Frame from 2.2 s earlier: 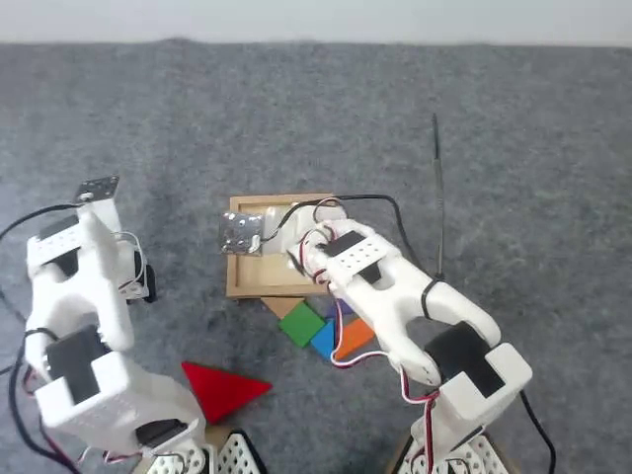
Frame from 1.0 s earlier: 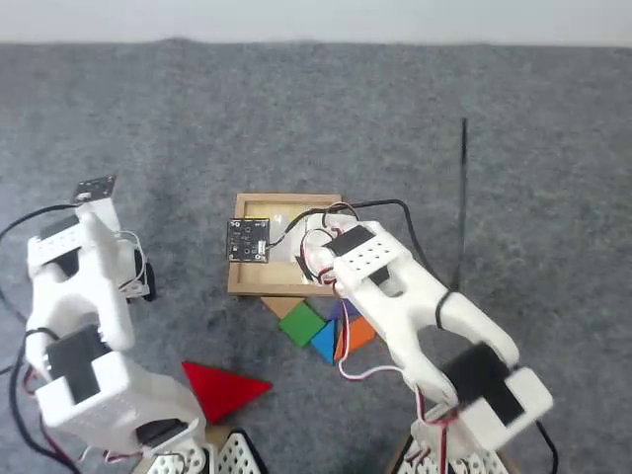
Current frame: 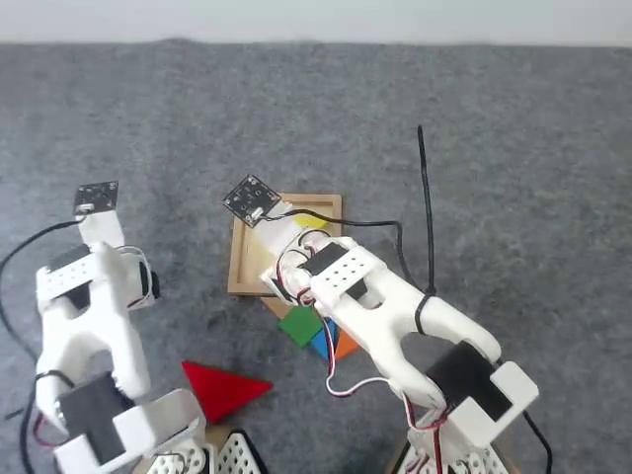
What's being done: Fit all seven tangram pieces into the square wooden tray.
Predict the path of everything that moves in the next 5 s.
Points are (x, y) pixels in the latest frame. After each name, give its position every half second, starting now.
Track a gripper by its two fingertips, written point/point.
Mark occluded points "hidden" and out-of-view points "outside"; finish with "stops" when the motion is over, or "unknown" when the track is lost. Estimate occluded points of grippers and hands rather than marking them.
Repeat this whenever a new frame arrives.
yellow triangle: (288, 224) (288, 226) (287, 226) (287, 226) (287, 226) (287, 226) (290, 211) stops
left gripper: (156, 294)/(145, 296) (156, 294)/(145, 296) (156, 294)/(145, 296) (155, 294)/(145, 296) (155, 294)/(144, 296) (155, 294)/(144, 296) (155, 294)/(144, 296) (155, 294)/(144, 296) (173, 290)/(162, 290) (150, 288)/(140, 290) (124, 287)/(114, 291)
right gripper: (284, 265)/(305, 243) (287, 253)/(307, 232) (290, 261)/(309, 238) (290, 264)/(309, 241) (298, 247)/(319, 225) (285, 263)/(305, 240) (290, 239)/(310, 218) (293, 255)/(313, 233) (324, 370)/(337, 345) (297, 398)/(298, 373) (274, 419)/(265, 394)

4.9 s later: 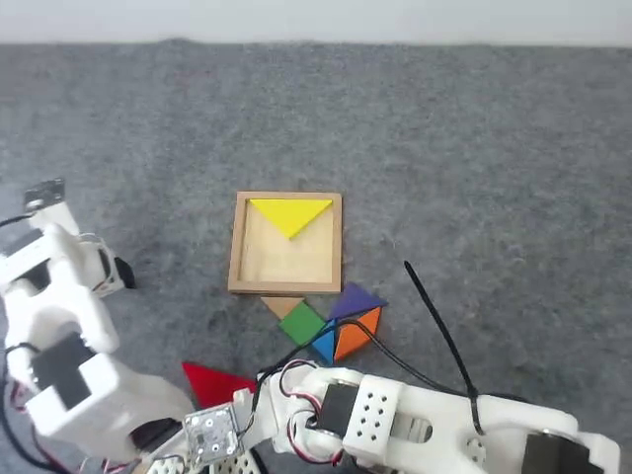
red triangle: (221, 389) (221, 389) (221, 389) (215, 391) (205, 395) (191, 394) (169, 387) (165, 385) (163, 383) (167, 377) (172, 371)
left gripper: (132, 286)/(122, 290) (91, 288)/(82, 292) (50, 289)/(41, 293) (34, 290)/(25, 294) (34, 290)/(25, 294) (35, 295)/(25, 299) (39, 307)/(27, 311) (123, 368)/(113, 374) (142, 408)/(132, 412) (151, 399)/(141, 401) (164, 379)/(153, 380)
right gripper: (275, 420)/(267, 395) (268, 416)/(259, 391) (261, 413)/(251, 388) (256, 411)/(246, 385) (253, 410)/(243, 384) (261, 388)/(257, 362) (287, 335)/(299, 308) (327, 307)/(347, 285) (332, 300)/(353, 278) stops

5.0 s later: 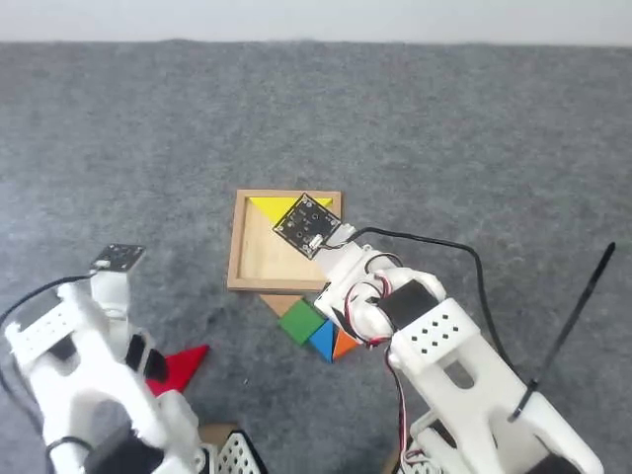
red triangle: (172, 371) (172, 371) (172, 371) (173, 372) (175, 372) (174, 362) (171, 355) (171, 355) (172, 354) (175, 349) (169, 337)
left gripper: (164, 379)/(153, 380) (160, 388)/(149, 390) (158, 385)/(148, 386) (159, 383)/(148, 384) (168, 388)/(157, 390) (169, 361)/(158, 363) (174, 334)/(163, 333) (167, 362)/(156, 362) (164, 393)/(153, 394) (182, 383)/(172, 381) (180, 366)/(169, 365)

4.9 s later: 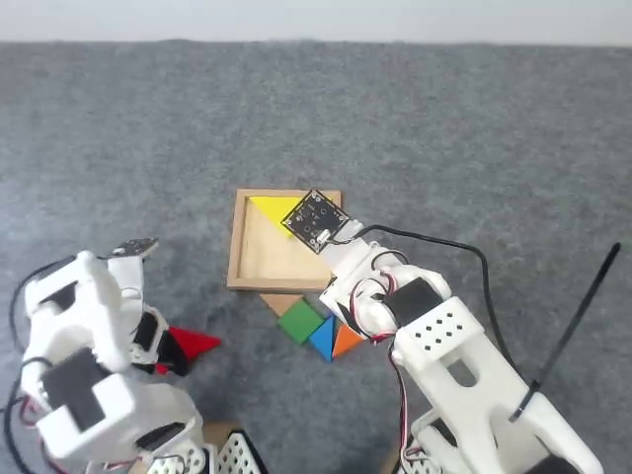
red triangle: (174, 345) (152, 312) (150, 310) (150, 308) (147, 296) (145, 289) stops
left gripper: (186, 374)/(175, 372) (160, 339)/(149, 338) (159, 328)/(148, 330) (172, 350)/(159, 348) (170, 326)/(143, 328) (168, 306)/(130, 315) (170, 295)/(122, 311) (171, 283)/(114, 308) (167, 283)/(114, 308) (160, 283)/(113, 308) (157, 284)/(115, 307)

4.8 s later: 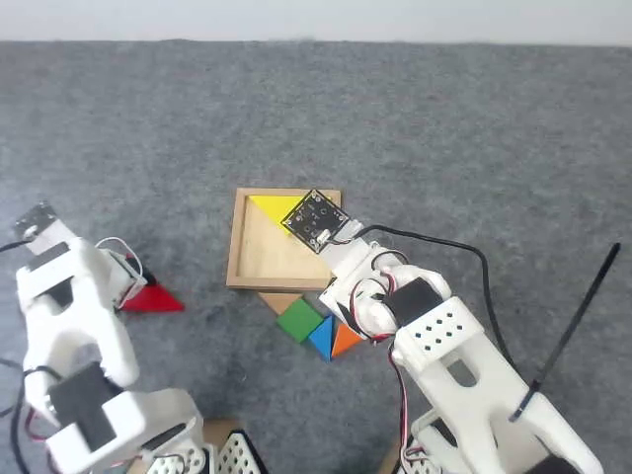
red triangle: (141, 292) (141, 292) (141, 292) (141, 292) (141, 292) (141, 292) (141, 292) (141, 292) (149, 292) (163, 279) (179, 248)
left gripper: (156, 283)/(113, 308) (158, 284)/(118, 306) (155, 282)/(109, 312) (170, 286)/(115, 312) (167, 282)/(114, 311) (165, 277)/(113, 310) (167, 280)/(114, 310) (167, 281)/(115, 310) (172, 282)/(124, 308) (184, 270)/(139, 293) (199, 239)/(155, 259)

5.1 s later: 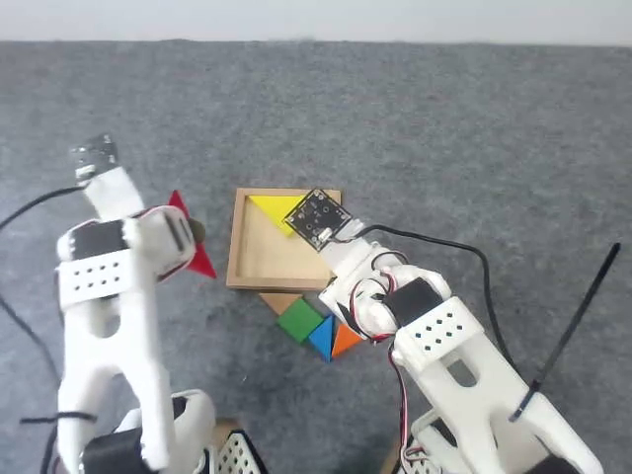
red triangle: (182, 242) (242, 223) (256, 216) (259, 214) (264, 214) (273, 216) (283, 222) stops
left gripper: (202, 233)/(158, 253) (267, 218)/(221, 233) (280, 211)/(235, 229) (281, 210)/(234, 231) (285, 210)/(238, 233) (293, 210)/(244, 233) (305, 210)/(252, 235) (288, 212)/(235, 234) (190, 230)/(157, 242) (140, 278)/(118, 286) (102, 334)/(90, 339)
right gripper: (336, 295)/(357, 274) (346, 285)/(370, 267) (348, 283)/(372, 266) (348, 283)/(372, 266) (348, 283)/(372, 266) (348, 283)/(372, 266) (348, 283)/(372, 266) (341, 288)/(364, 269) (305, 309)/(323, 285) (302, 306)/(320, 282) (306, 296)/(326, 273)

